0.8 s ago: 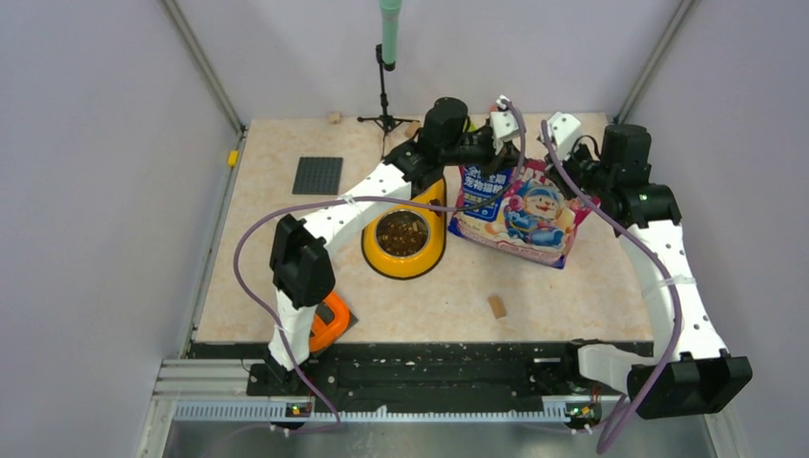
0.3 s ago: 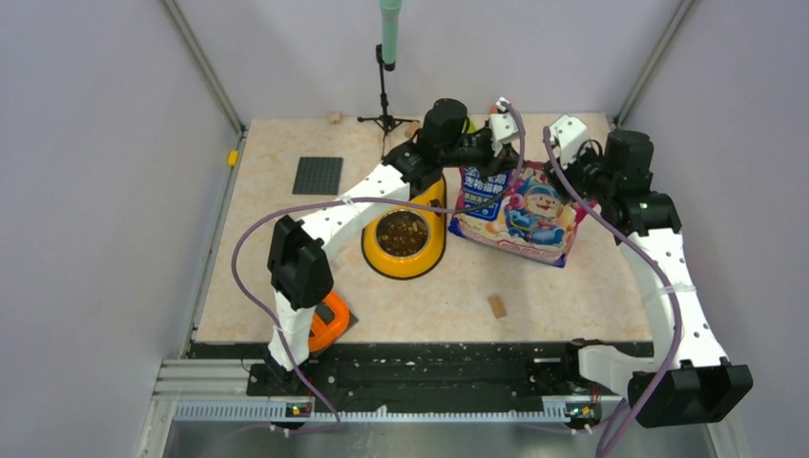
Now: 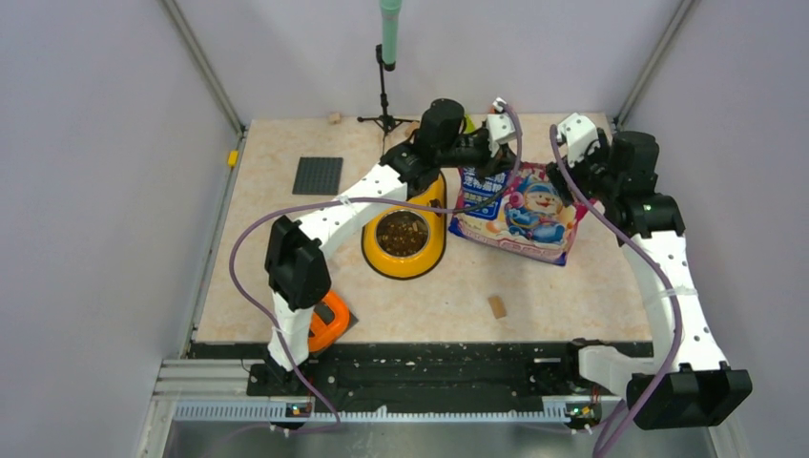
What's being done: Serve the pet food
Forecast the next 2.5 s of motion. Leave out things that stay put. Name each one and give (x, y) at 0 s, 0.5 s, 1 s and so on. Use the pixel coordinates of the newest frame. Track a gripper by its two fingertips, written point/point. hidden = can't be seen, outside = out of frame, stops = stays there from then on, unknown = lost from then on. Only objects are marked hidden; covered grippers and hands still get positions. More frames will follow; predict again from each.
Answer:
left gripper: (501, 172)/(508, 166) (493, 177)/(504, 169) (478, 186)/(498, 172) (477, 177)/(495, 159) (474, 171)/(496, 150) (465, 144)/(490, 121)
right gripper: (550, 176)/(555, 170) (560, 178)/(565, 171) (568, 186)/(573, 177) (567, 187)/(574, 179) (583, 179)/(591, 165) (615, 154)/(621, 130)

